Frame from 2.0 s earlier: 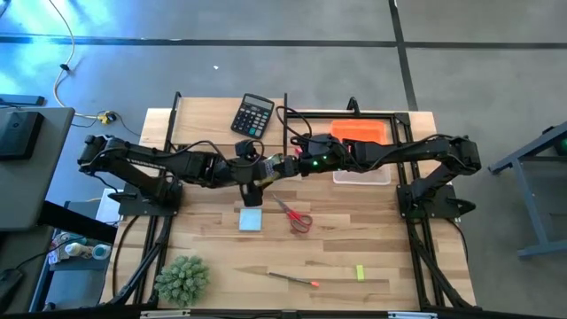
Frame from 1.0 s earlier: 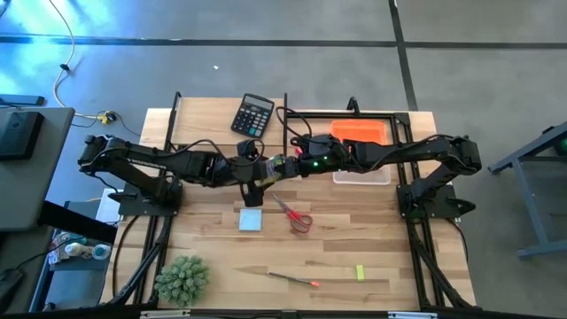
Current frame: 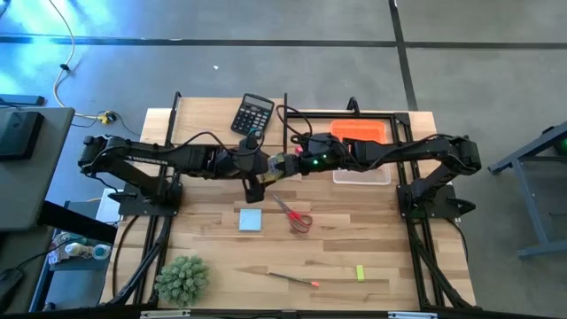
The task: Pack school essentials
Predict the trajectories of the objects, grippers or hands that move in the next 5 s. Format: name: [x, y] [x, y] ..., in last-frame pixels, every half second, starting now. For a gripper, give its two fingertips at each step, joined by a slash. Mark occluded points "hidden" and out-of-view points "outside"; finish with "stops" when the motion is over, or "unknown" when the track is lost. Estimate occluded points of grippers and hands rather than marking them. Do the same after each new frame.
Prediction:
yellow and green crayon box: [270, 167] [270, 167] [270, 167] [274, 167] [282, 164] [303, 149] [329, 136] [363, 133] [359, 143] [356, 152] [355, 158]
robot's right gripper: [277, 166]/[281, 166] [277, 166]/[281, 165] [277, 166]/[281, 166] [277, 165]/[281, 165] [282, 166]/[287, 165] [298, 154]/[303, 153] [330, 129]/[336, 127] [368, 127]/[374, 127] [365, 136]/[368, 138] [361, 147]/[364, 151] [359, 153]/[363, 156]

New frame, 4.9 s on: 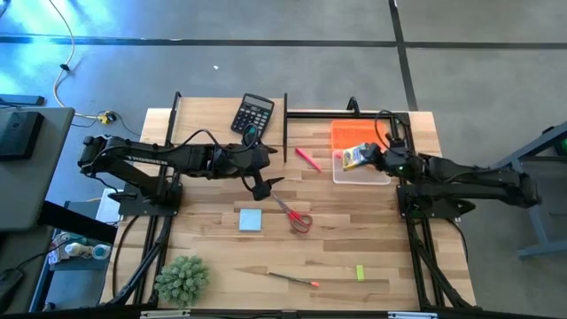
yellow and green crayon box: [356, 157] [353, 162] [352, 165] [351, 166] [352, 169] stops
robot's right gripper: [360, 151]/[364, 154] [354, 157]/[359, 159] [351, 159]/[356, 161] [350, 162]/[355, 164] [351, 162]/[360, 165] [361, 160]/[371, 163] [352, 160]/[361, 161] [345, 193]/[354, 195] [333, 218]/[341, 220] [342, 237]/[354, 236] [352, 266]/[365, 266]

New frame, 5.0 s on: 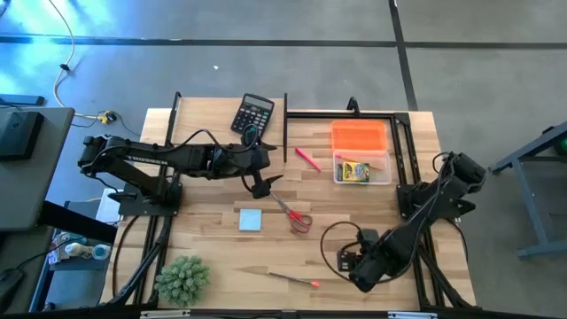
robot's left gripper: [277, 149]/[283, 174] [277, 149]/[283, 175] [277, 149]/[283, 175] [277, 149]/[283, 174] [277, 149]/[283, 174] [277, 149]/[283, 174] [275, 145]/[282, 171] [271, 136]/[279, 161] [264, 127]/[275, 151] stops
robot's right gripper: [353, 267]/[366, 267] [352, 270]/[365, 269] [354, 271]/[367, 271] [355, 272]/[367, 271] [355, 275]/[364, 275] [357, 276]/[360, 276] [355, 274]/[358, 274] [343, 273]/[346, 273] [330, 234]/[332, 234] [352, 184]/[355, 184] [370, 155]/[374, 155]

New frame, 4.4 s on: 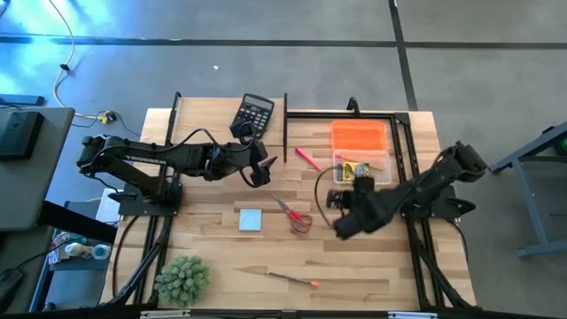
robot's left gripper: [267, 131]/[277, 155] [267, 131]/[277, 155] [266, 132]/[276, 156] [266, 132]/[276, 156] [271, 140]/[280, 165] [272, 138]/[282, 163] [271, 139]/[282, 163] [271, 147]/[281, 171] [274, 174]/[276, 199] [277, 197]/[273, 225] [270, 217]/[264, 244]
robot's right gripper: [346, 193]/[349, 193] [368, 157]/[371, 158] [372, 166]/[375, 167] [377, 172]/[379, 172] [375, 169]/[383, 170] [368, 156]/[378, 156] [369, 136]/[380, 134] [368, 128]/[379, 126] [358, 138]/[368, 137] [335, 145]/[343, 144] [319, 166]/[325, 163]

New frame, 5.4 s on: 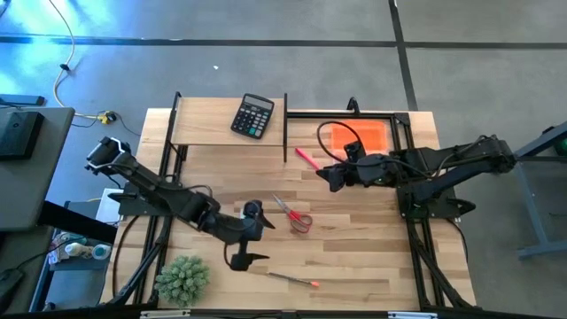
dark pencil with orange eraser cap: [293, 279] [293, 279] [293, 279] [293, 279] [293, 279] [293, 279] [293, 279] [293, 279] [293, 276] [293, 272] [296, 262]
robot's left gripper: [275, 230]/[269, 258] [272, 246]/[268, 272] [269, 257]/[264, 282] [270, 262]/[266, 281] [269, 264]/[266, 281] [269, 265]/[267, 278] [267, 268]/[266, 279] [267, 271]/[266, 277] [266, 274]/[266, 274] [268, 270]/[268, 270] [272, 258]/[272, 258]
robot's right gripper: [318, 172]/[324, 169] [320, 173]/[327, 170] [321, 173]/[328, 170] [322, 172]/[329, 169] [323, 173]/[330, 169] [323, 172]/[330, 169] [323, 172]/[330, 169] [323, 172]/[330, 169] [323, 171]/[330, 168] [323, 179]/[330, 176] [327, 226]/[332, 218]

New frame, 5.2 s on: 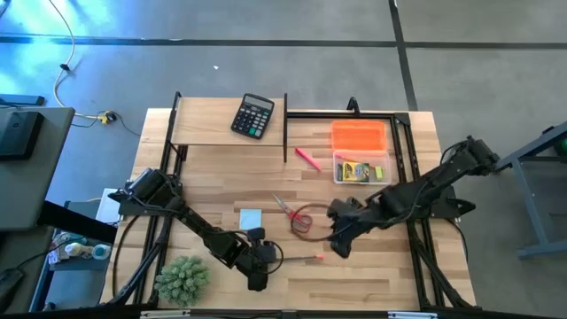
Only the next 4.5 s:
dark pencil with orange eraser cap: [297, 258] [297, 258] [297, 257] [297, 256] [297, 255] [298, 254] [298, 254] [301, 253] [317, 255] [329, 236]
robot's left gripper: [272, 257]/[272, 257] [272, 257]/[272, 257] [272, 257]/[272, 257] [272, 257]/[272, 257] [273, 256]/[273, 256] [273, 257]/[273, 257] [274, 256]/[275, 264] [273, 256]/[274, 264] [272, 249]/[273, 258] [280, 228]/[281, 237]
robot's right gripper: [328, 239]/[332, 229] [321, 260]/[321, 246] [319, 261]/[319, 249] [320, 260]/[320, 249] [320, 256]/[320, 253] [321, 257]/[321, 256] [321, 257]/[321, 256] [327, 255]/[327, 255] [334, 260]/[334, 260] [339, 244]/[340, 244]

